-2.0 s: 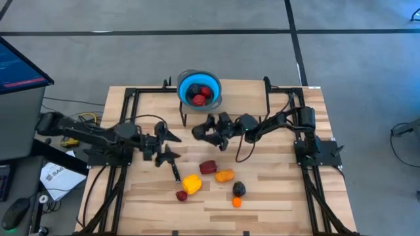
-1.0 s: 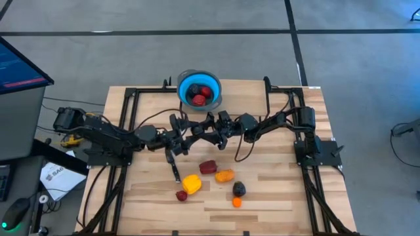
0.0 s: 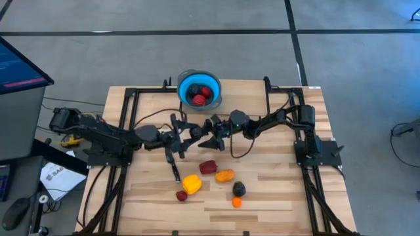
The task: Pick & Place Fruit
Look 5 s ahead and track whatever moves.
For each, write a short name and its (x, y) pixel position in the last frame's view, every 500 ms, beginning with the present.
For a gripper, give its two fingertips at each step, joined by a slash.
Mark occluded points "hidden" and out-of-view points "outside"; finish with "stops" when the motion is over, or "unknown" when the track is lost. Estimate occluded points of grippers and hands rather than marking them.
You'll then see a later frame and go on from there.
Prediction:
dark purple fruit: (196, 132) (191, 90) (202, 79) (202, 80) (201, 81) (202, 82) (202, 84) stops
dark red bell pepper: (208, 167) (208, 167) (208, 167) (208, 167) (208, 167) (208, 167) (208, 167) (208, 166) (207, 165) (204, 163) (201, 159)
robot's left gripper: (198, 125)/(201, 137) (190, 84)/(195, 96) (201, 72)/(207, 82) (201, 75)/(206, 85) (201, 76)/(206, 86) (201, 76)/(207, 87) (196, 67)/(204, 80) (180, 83)/(185, 98) (181, 121)/(180, 135) (183, 139)/(181, 151) (190, 141)/(189, 153)
robot's right gripper: (198, 145)/(193, 136) (195, 151)/(193, 140) (193, 157)/(193, 145) (193, 157)/(193, 145) (193, 155)/(193, 144) (193, 155)/(193, 144) (192, 152)/(193, 141) (202, 160)/(203, 146) (213, 169)/(213, 156) (201, 174)/(200, 162) (200, 158)/(201, 148)

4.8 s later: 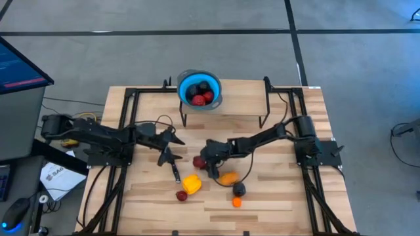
dark red bell pepper: (201, 162) (200, 155) (199, 151) (199, 152) (200, 152) (200, 149) (207, 143) (216, 124) (210, 95) stops
robot's left gripper: (185, 145)/(183, 157) (194, 143)/(194, 153) (200, 148)/(197, 155) (201, 150)/(197, 157) (202, 148)/(198, 156) (203, 145)/(198, 153) (203, 140)/(198, 148) (202, 140)/(196, 151) (202, 150)/(194, 161) stops
robot's right gripper: (200, 168)/(200, 158) (199, 155)/(200, 144) (196, 155)/(197, 143) (197, 157)/(198, 143) (203, 160)/(209, 146) (198, 153)/(204, 141) (204, 152)/(208, 141) (217, 129)/(220, 117) (208, 92)/(213, 83) (209, 94)/(213, 85) (209, 98)/(212, 89)

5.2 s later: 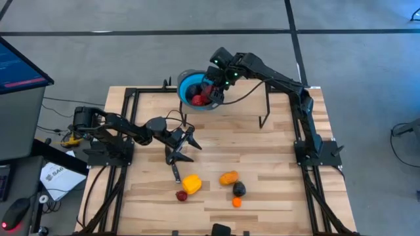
yellow bell pepper: (192, 184) (192, 184) (192, 184) (192, 184) (192, 184) (192, 184) (192, 184) (192, 184) (195, 184) (202, 184) (202, 184)
robot's left gripper: (202, 150)/(194, 161) (202, 150)/(194, 161) (202, 150)/(194, 161) (202, 149)/(195, 160) (202, 149)/(195, 160) (201, 148)/(194, 160) (190, 145)/(185, 158) (182, 170)/(181, 183) (188, 173)/(192, 183) (191, 175)/(196, 185) (206, 179)/(212, 191)
robot's right gripper: (209, 99)/(212, 88) (208, 98)/(210, 85) (207, 95)/(209, 85) (206, 95)/(207, 86) (204, 95)/(206, 84) (207, 88)/(211, 73) (221, 123)/(226, 111) (216, 145)/(220, 133) (212, 154)/(216, 142) (213, 156)/(216, 143) (213, 158)/(216, 145)

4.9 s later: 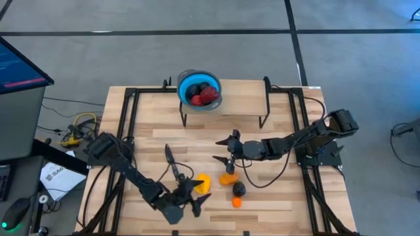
yellow bell pepper: (202, 184) (202, 185) (201, 187) (199, 183) (196, 177) (193, 171) (194, 171) (197, 171) (200, 172) (193, 175) (188, 174)
robot's left gripper: (205, 181)/(211, 193) (205, 175)/(213, 186) (203, 179)/(209, 191) (204, 172)/(208, 185) (197, 161)/(203, 174) (182, 163)/(187, 175) (186, 168)/(192, 178) (191, 170)/(199, 177) (193, 170)/(200, 179) (186, 171)/(190, 182) (182, 170)/(186, 181)
robot's right gripper: (213, 157)/(216, 144) (214, 165)/(216, 152) (215, 167)/(216, 154) (215, 166)/(216, 153) (215, 166)/(216, 153) (215, 166)/(216, 153) (214, 163)/(216, 150) (214, 163)/(216, 150) (213, 180)/(211, 170) (200, 179)/(200, 177) (196, 178)/(196, 178)

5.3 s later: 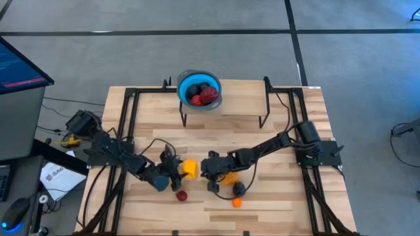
yellow bell pepper: (190, 168) (197, 158) (197, 157) (198, 157) (198, 157) (197, 157) (198, 156) (197, 155) (196, 154) (197, 153) (200, 151)
robot's left gripper: (184, 162)/(189, 173) (192, 150)/(195, 162) (188, 155)/(191, 167) (186, 146)/(192, 157) (188, 152)/(192, 162) (186, 151)/(193, 163) (193, 154)/(200, 165) (190, 152)/(197, 163) (184, 151)/(190, 162) (190, 151)/(197, 161) (193, 150)/(201, 160)
robot's right gripper: (201, 175)/(201, 175) (210, 167)/(210, 167) (209, 151)/(209, 151) (206, 152)/(206, 152) (212, 154)/(212, 154) (208, 155)/(208, 155) (208, 155)/(208, 155) (202, 162)/(202, 162) (200, 160)/(200, 160) (201, 157)/(201, 157) (206, 155)/(206, 155)

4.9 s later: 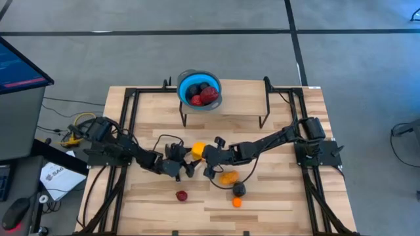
yellow bell pepper: (199, 151) (200, 151) (193, 157) (190, 159) (192, 160) (193, 162) (193, 163) (196, 168) (199, 179) (200, 182) (201, 183)
robot's left gripper: (193, 150)/(201, 160) (194, 150)/(201, 160) (189, 156)/(195, 167) (183, 151)/(189, 162) (185, 154)/(190, 166) (187, 157)/(190, 170) (191, 157)/(193, 169) (186, 160)/(188, 173) (182, 168)/(186, 182) (193, 179)/(196, 195) (196, 175)/(199, 191)
robot's right gripper: (202, 157)/(202, 157) (210, 148)/(210, 148) (202, 159)/(202, 159) (195, 161)/(195, 161) (198, 160)/(198, 160) (198, 160)/(198, 160) (198, 161)/(198, 161) (199, 161)/(199, 161) (211, 167)/(211, 167) (209, 180)/(209, 180) (208, 179)/(207, 178)

